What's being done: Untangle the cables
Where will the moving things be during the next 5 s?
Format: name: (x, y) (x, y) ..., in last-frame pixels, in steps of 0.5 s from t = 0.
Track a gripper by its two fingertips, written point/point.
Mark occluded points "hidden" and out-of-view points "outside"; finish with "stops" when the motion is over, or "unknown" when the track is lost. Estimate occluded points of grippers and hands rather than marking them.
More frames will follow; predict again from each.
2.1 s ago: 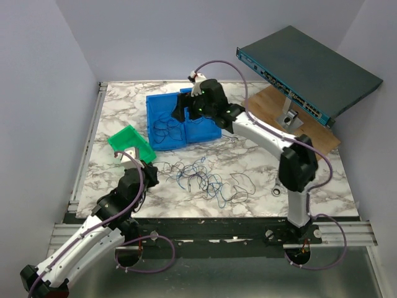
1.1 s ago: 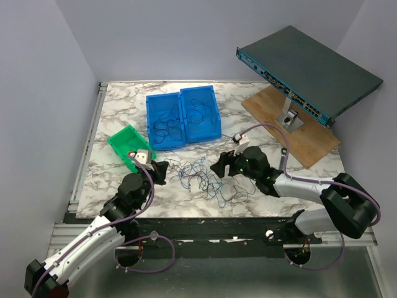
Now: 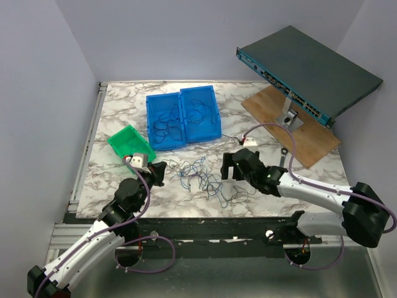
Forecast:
thin black cable: (227, 186) (227, 186) (227, 186) (225, 183) (226, 175) (231, 173) (231, 173) (231, 173) (231, 172) (230, 164) (227, 144)
tangle of blue and dark cables: (198, 178) (198, 178) (198, 178) (198, 177) (200, 176) (202, 176) (202, 176) (202, 176) (201, 175) (201, 173) (201, 168)
robot's right gripper: (222, 169)/(242, 168) (242, 176)/(264, 183) (240, 188)/(260, 195) (243, 189)/(243, 190) (251, 159)/(251, 159) (253, 128)/(274, 137) (250, 169)/(272, 174) (240, 169)/(261, 175) (246, 173)/(249, 173) (247, 157)/(248, 157) (246, 127)/(246, 127)

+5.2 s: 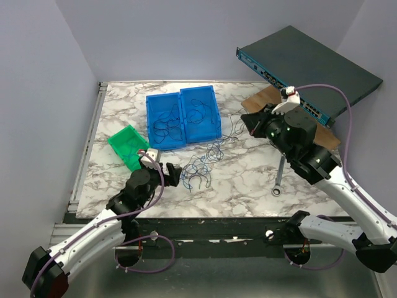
thin black cable: (226, 137) (223, 124) (227, 116) (246, 107) (270, 97) (299, 108) (276, 109) (254, 109) (264, 110) (275, 112) (285, 113)
robot's left gripper: (163, 163)/(181, 168) (184, 150)/(201, 159) (207, 157)/(213, 159) (202, 164)/(202, 164) (183, 169)/(183, 169) (168, 172)/(168, 172) (173, 157)/(188, 158) (198, 142)/(210, 150) (218, 142)/(227, 152) (223, 145)/(223, 145) (171, 140)/(171, 140)
robot's right gripper: (243, 115)/(243, 115) (235, 100)/(235, 100) (238, 89)/(238, 89) (297, 56)/(297, 56) (318, 56)/(318, 56) (368, 69)/(368, 69) (293, 74)/(293, 74) (274, 74)/(275, 74) (275, 71)/(276, 71) (286, 72)/(286, 72) (358, 95)/(358, 95)

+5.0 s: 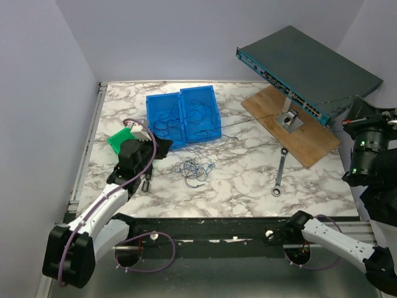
thin black cable: (285, 113) (267, 129) (246, 179) (249, 185) (250, 187) (249, 187) stops
robot's left gripper: (171, 140)/(171, 140) (163, 144)/(163, 144) (185, 152)/(185, 152) (190, 155)/(190, 155) (192, 155)/(192, 155) (188, 145)/(188, 145) (179, 143)/(191, 145) (193, 155)/(199, 160) (205, 159)/(211, 167) (210, 160)/(214, 166) (209, 162)/(209, 162)
robot's right gripper: (358, 95)/(358, 95) (296, 107)/(298, 107) (233, 157)/(248, 152) (214, 162)/(225, 153) (207, 162)/(215, 153) (210, 156)/(210, 156) (216, 164)/(216, 164) (215, 164)/(215, 164) (213, 165)/(213, 165) (212, 168)/(212, 168) (217, 166)/(218, 165)

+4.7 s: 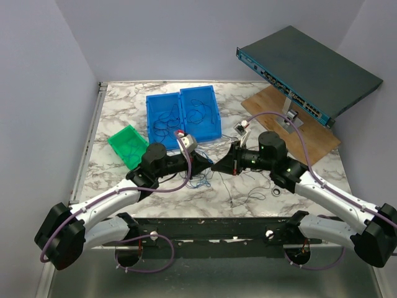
thin black cable: (247, 188) (246, 186) (246, 187) (246, 187) (254, 181) (255, 179) (250, 178) (247, 178) (247, 179) (246, 179) (256, 178)
robot's left gripper: (213, 163)/(213, 163) (209, 161)/(209, 161) (210, 163)/(210, 163) (211, 165)/(211, 165) (191, 158)/(191, 158) (166, 154)/(168, 154) (177, 150)/(194, 157) (209, 153)/(218, 165) (219, 154)/(219, 154) (212, 156)/(212, 156) (177, 144)/(177, 144)
robot's right gripper: (212, 168)/(212, 167) (218, 166)/(219, 165) (213, 168)/(218, 165) (217, 164)/(217, 164) (256, 146)/(256, 146) (263, 146)/(263, 146) (239, 147)/(239, 147) (231, 152)/(231, 152) (228, 155)/(233, 152) (225, 171)/(233, 167) (257, 161)/(257, 161)

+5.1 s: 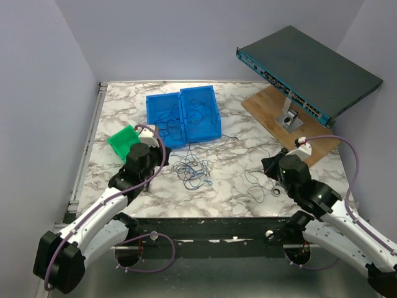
thin black cable: (259, 178) (256, 174) (257, 186) (249, 180) (249, 180) (249, 180) (248, 179) (244, 174) (238, 169) (237, 163) (235, 157)
robot's right gripper: (264, 160)/(264, 160) (263, 163)/(263, 163) (268, 179)/(269, 179) (257, 183)/(276, 195) (253, 180)/(272, 193) (250, 182)/(267, 197) (249, 179)/(263, 194) (244, 174)/(259, 189) (239, 168)/(255, 182) (235, 165)/(252, 173) (244, 165)/(244, 165)

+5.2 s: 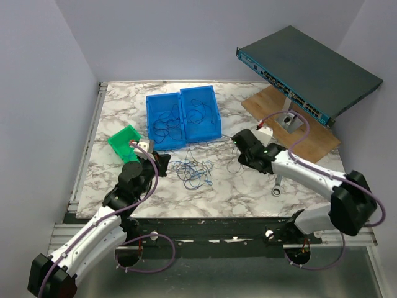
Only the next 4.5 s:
thin black cable: (234, 154) (236, 148) (244, 115) (239, 92) (219, 70) (212, 81) (205, 98) (201, 114) stops
robot's left gripper: (170, 154)/(170, 154) (169, 154)/(169, 154) (161, 155)/(161, 155) (161, 155)/(161, 155) (162, 155)/(162, 155) (162, 154)/(162, 154) (162, 154)/(162, 154) (163, 154)/(163, 154) stops
robot's right gripper: (245, 158)/(245, 158) (251, 138)/(251, 138) (248, 100)/(248, 100) (237, 62)/(238, 62) (224, 48)/(224, 48) (213, 64)/(213, 64) (212, 85)/(212, 85) (201, 106)/(203, 106) (199, 106)/(213, 105) (210, 154)/(222, 151)

